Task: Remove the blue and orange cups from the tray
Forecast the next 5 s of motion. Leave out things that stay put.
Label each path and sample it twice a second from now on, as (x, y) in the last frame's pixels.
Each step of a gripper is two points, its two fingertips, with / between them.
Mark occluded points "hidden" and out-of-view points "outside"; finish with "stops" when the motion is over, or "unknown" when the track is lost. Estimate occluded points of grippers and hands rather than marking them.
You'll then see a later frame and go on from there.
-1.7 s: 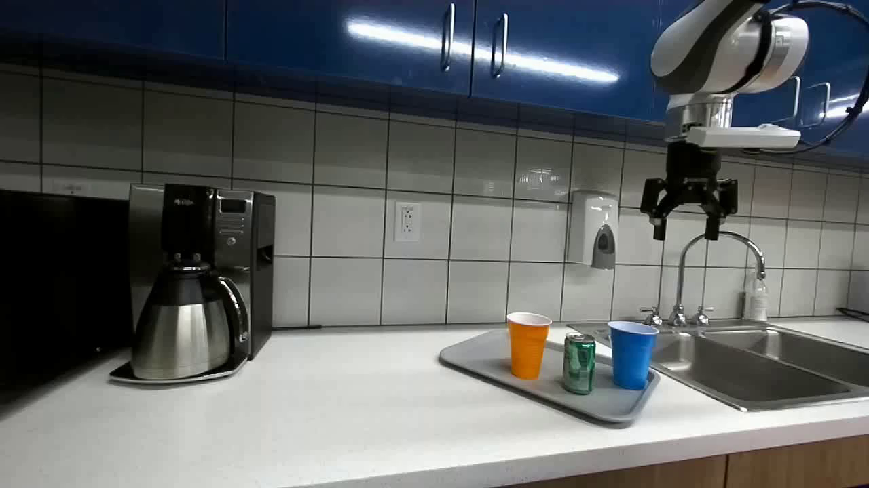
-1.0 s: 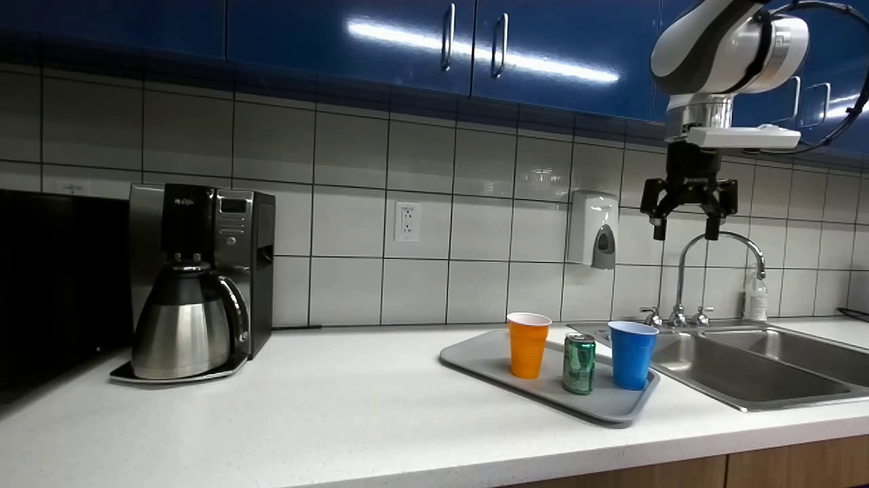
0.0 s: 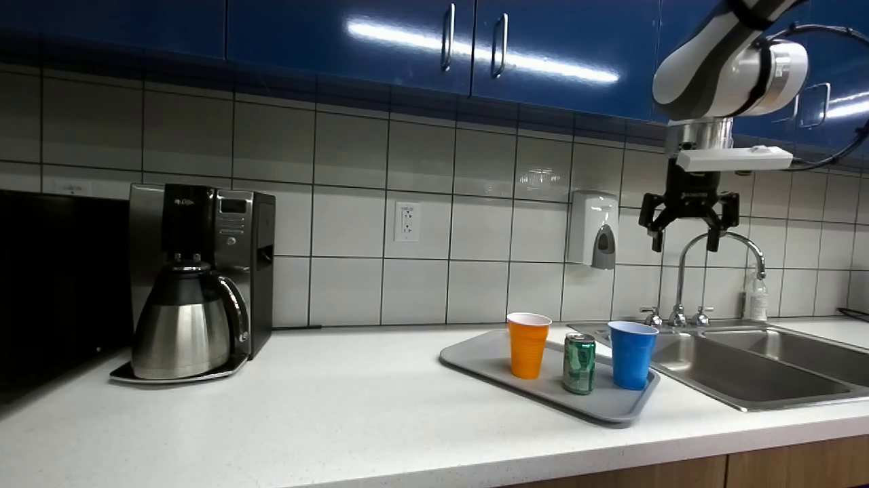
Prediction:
gripper: (709, 250)/(660, 251) (714, 266)/(664, 269) (710, 282)/(661, 286) (703, 294)/(655, 298) (693, 306)/(646, 311) (690, 316)/(643, 321) (689, 328)/(643, 332) (680, 338)/(634, 338) (666, 343)/(647, 343) (652, 340)/(649, 340) (648, 333)/(645, 333)

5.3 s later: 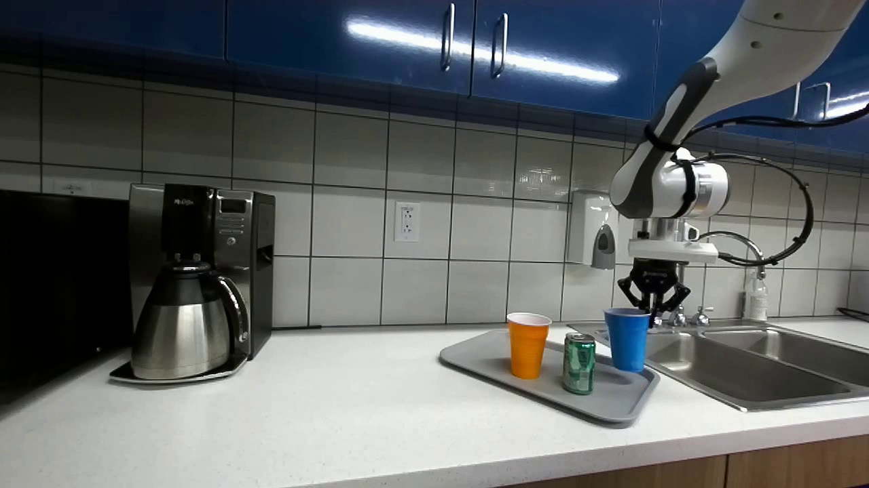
blue plastic cup: (627, 339) (640, 334) (658, 335) (677, 337) (694, 341) (703, 348) (706, 360) (706, 369) (710, 371) stops
gripper: (650, 327)/(648, 327) (663, 321)/(661, 321) (685, 324)/(682, 324) (703, 324)/(701, 324) (721, 328)/(718, 328) (731, 334)/(728, 334) (733, 346)/(730, 346) (732, 355)/(729, 354) (744, 353)/(715, 350) (754, 337)/(701, 332) (750, 320)/(697, 315)

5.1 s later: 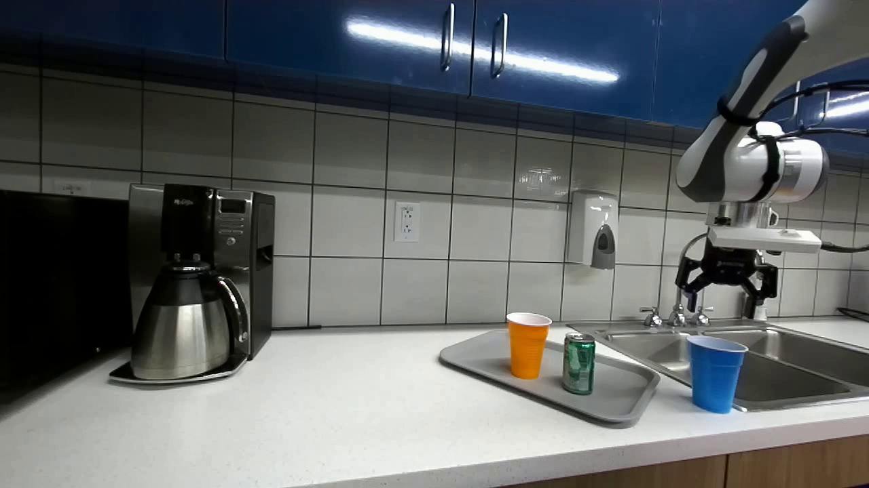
gripper: (746, 316)/(694, 312) (712, 304)/(665, 301) (674, 296)/(630, 294) (638, 291)/(598, 289) (608, 294)/(570, 291) (588, 298)/(551, 296) (571, 308)/(535, 307) (562, 317)/(527, 316) (561, 324)/(526, 323) (556, 330)/(529, 330) (545, 334)/(539, 334)

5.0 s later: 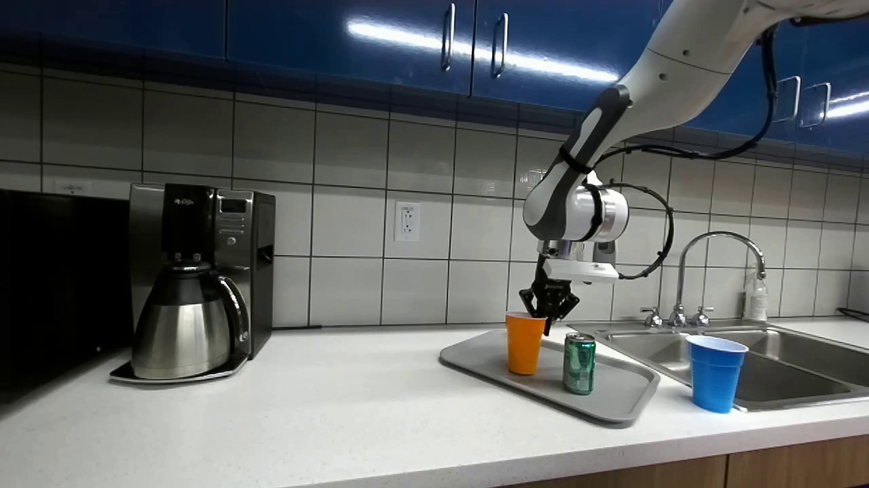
orange plastic cup: (524, 342) (523, 339) (519, 334) (511, 327) (502, 319) (492, 320) (486, 328) (485, 338) (488, 349) (490, 359) (491, 361)
gripper: (545, 334)/(539, 334) (541, 331)/(540, 331) (537, 325)/(536, 325) (526, 315)/(525, 314) (518, 310)/(517, 310) (510, 311)/(508, 311) (501, 318)/(500, 318) (501, 330)/(500, 329) (505, 340)/(503, 340) (508, 347)/(507, 347) (517, 350)/(500, 349)

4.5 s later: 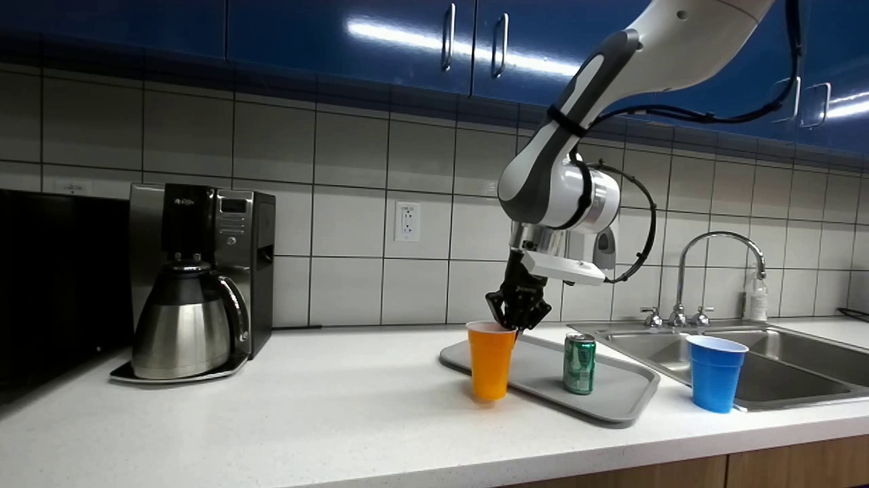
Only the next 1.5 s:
gripper: (508, 347)/(507, 347) (516, 350)/(501, 349) (527, 340)/(491, 338) (532, 323)/(494, 321)

